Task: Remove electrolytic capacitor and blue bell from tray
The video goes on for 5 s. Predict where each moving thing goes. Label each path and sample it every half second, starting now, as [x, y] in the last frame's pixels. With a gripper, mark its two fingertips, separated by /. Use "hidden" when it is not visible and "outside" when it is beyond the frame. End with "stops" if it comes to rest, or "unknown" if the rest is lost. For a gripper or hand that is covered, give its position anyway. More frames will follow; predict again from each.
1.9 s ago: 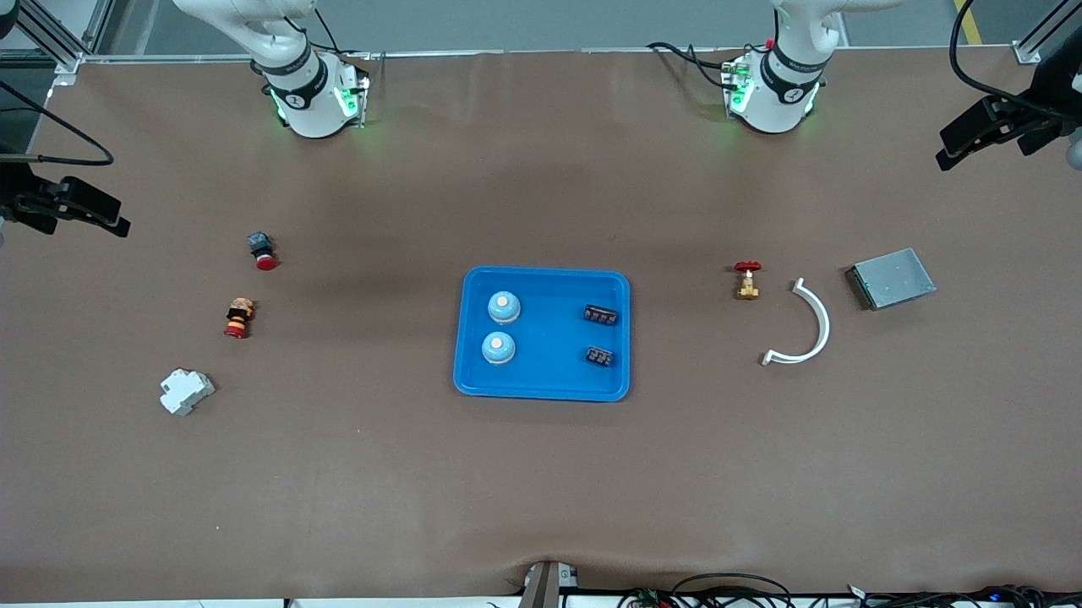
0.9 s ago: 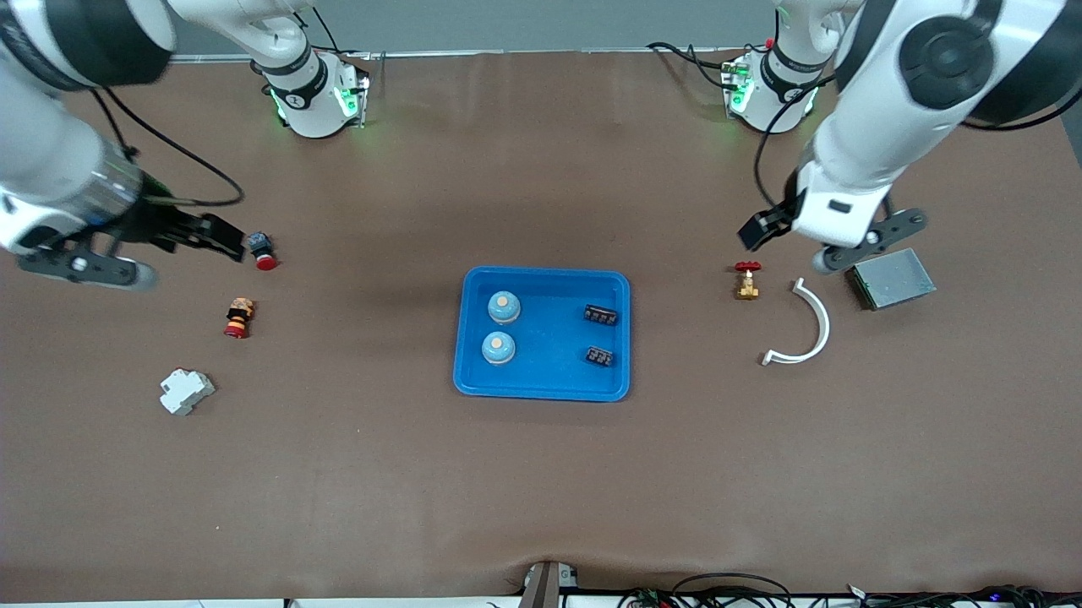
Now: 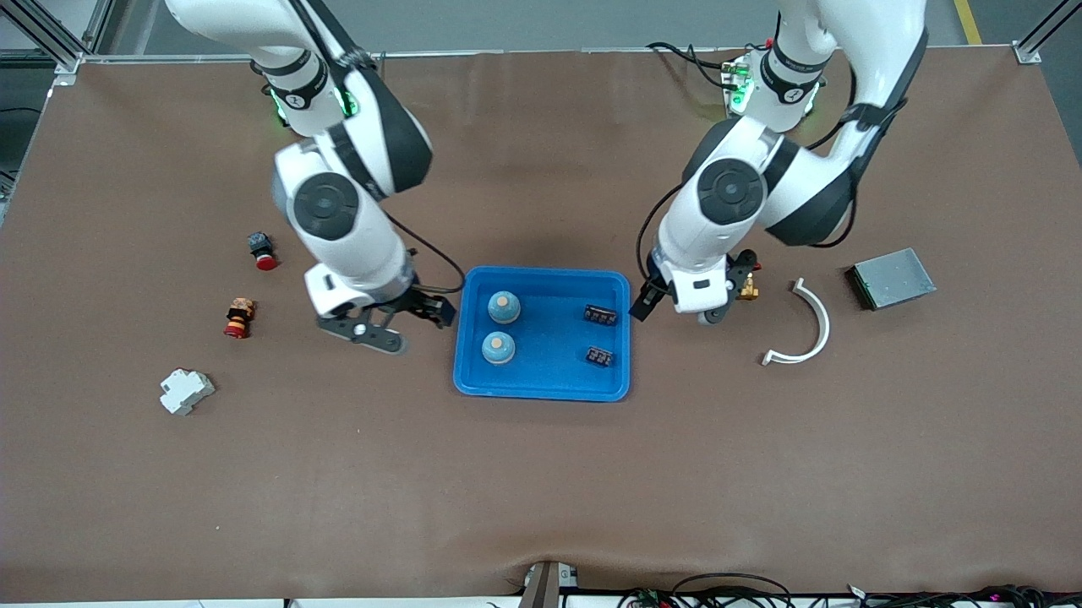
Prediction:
blue bell: [504, 307] [504, 307] [504, 307] [504, 307] [504, 307] [503, 307] [490, 308] [417, 313] [354, 307] [312, 307] [298, 313]
black electrolytic capacitor: [600, 314] [600, 314] [600, 314] [600, 314] [600, 314] [600, 314] hidden hidden hidden hidden [793, 316]
robot's left gripper: [640, 309]/[666, 268] [615, 328]/[627, 285] [602, 333]/[608, 290] [603, 336]/[608, 296] [594, 327]/[597, 305] [597, 330]/[600, 317] [638, 322]/[643, 308] [711, 345]/[717, 330] [749, 340]/[757, 326] [780, 326]/[787, 313] [789, 320]/[795, 308]
robot's right gripper: [391, 307]/[439, 322] [455, 302]/[498, 317] [473, 298]/[513, 314] [482, 302]/[521, 317] [484, 302]/[521, 316] [490, 305]/[517, 316] [477, 301]/[506, 313] [402, 310]/[435, 317] [335, 308]/[367, 308] [294, 311]/[326, 307] [282, 318]/[312, 314]

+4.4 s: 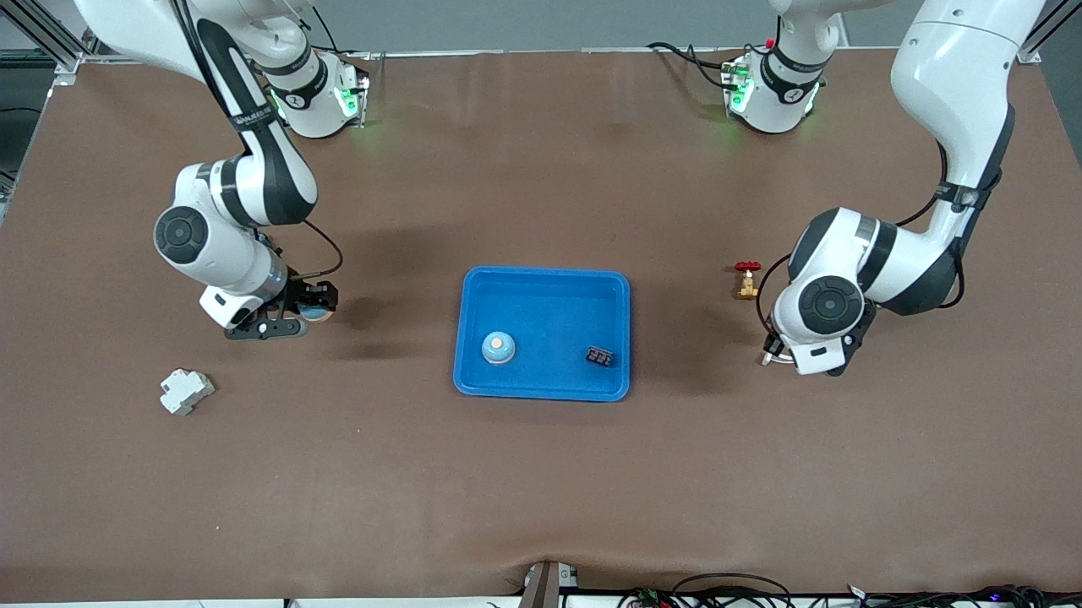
black electrolytic capacitor: [598, 356] [598, 356] [598, 356] [598, 356] [598, 356] [598, 356] [598, 356] [599, 358] [618, 367] [687, 381] [772, 377]
robot's left gripper: [778, 328]/[785, 315] [787, 319]/[794, 307] [782, 331]/[793, 308] [750, 363]/[764, 320] [670, 377]/[680, 331] [619, 376]/[631, 336] [592, 365]/[601, 335] [596, 369]/[602, 346] [601, 383]/[604, 367] [692, 398]/[698, 381] [772, 389]/[782, 373]
robot's right gripper: [299, 310]/[330, 306] [282, 317]/[312, 313] [285, 319]/[314, 316] [285, 319]/[314, 316] [278, 320]/[319, 315] [288, 327]/[331, 327] [382, 310]/[426, 319] [443, 317]/[485, 332] [465, 335]/[507, 351] [470, 339]/[510, 356] [476, 339]/[515, 356]

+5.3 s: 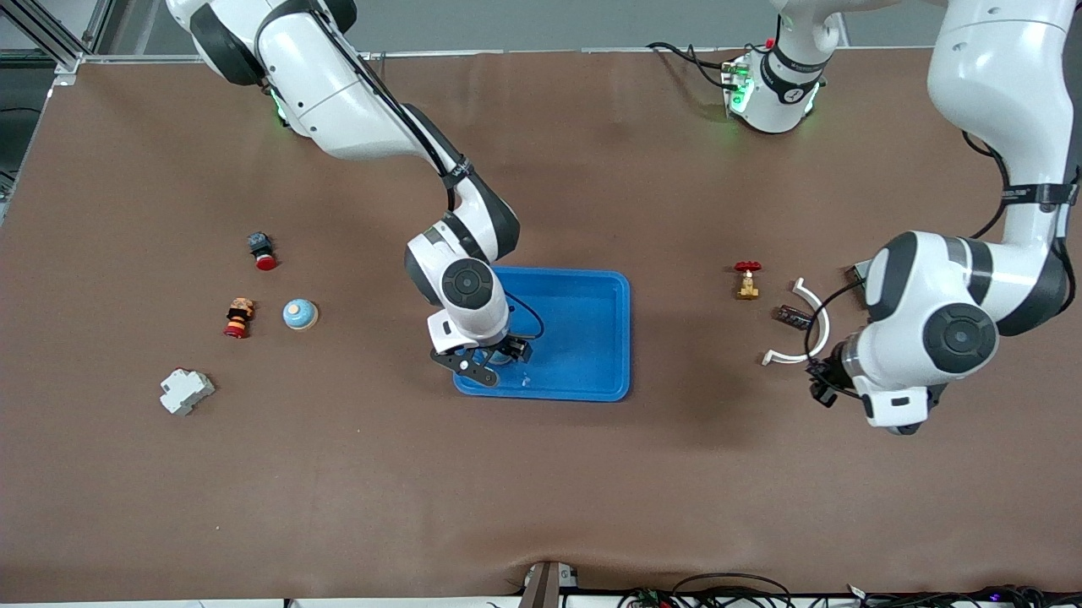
blue bell: [497, 348] [497, 348] [500, 348] [468, 357] [400, 368] [333, 373] [290, 375] [279, 377] stops
black electrolytic capacitor: [820, 375] [850, 371] [862, 368] [852, 371] stops
robot's left gripper: [819, 381]/[829, 366] [843, 377]/[852, 364] [859, 375]/[867, 362] [846, 383]/[859, 362] [841, 402]/[863, 364] [849, 408]/[875, 368] [861, 395]/[898, 357] [893, 370]/[941, 336] [920, 344]/[978, 315] [956, 318]/[1023, 292] [960, 287]/[1034, 268]
robot's right gripper: [477, 339]/[516, 356] [487, 342]/[514, 354] [488, 340]/[516, 353] [449, 353]/[480, 362] [386, 368]/[419, 373] [313, 372]/[345, 371] [270, 377]/[301, 372] [265, 379]/[295, 372] stops

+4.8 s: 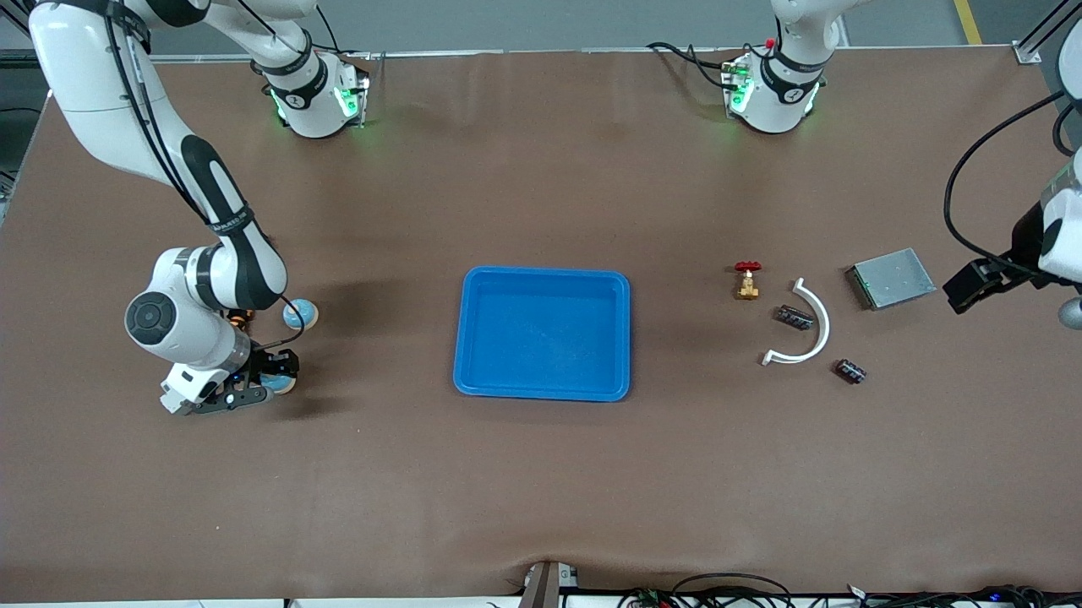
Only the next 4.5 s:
robot's left gripper: [957, 308]/[1028, 285] [967, 259]/[1040, 244] [971, 222]/[1045, 208] [990, 217]/[1067, 205] [972, 222]/[1049, 213] [951, 225]/[1027, 218] [953, 218]/[1029, 210] [958, 213]/[1035, 205] stops
robot's right gripper: [262, 380]/[292, 374] [263, 380]/[293, 374] [263, 380]/[293, 374] [264, 380]/[294, 374] [262, 380]/[300, 372] [257, 382]/[300, 373] [224, 370]/[272, 361] [163, 352]/[218, 342] [118, 309]/[177, 308] [94, 271]/[159, 269]

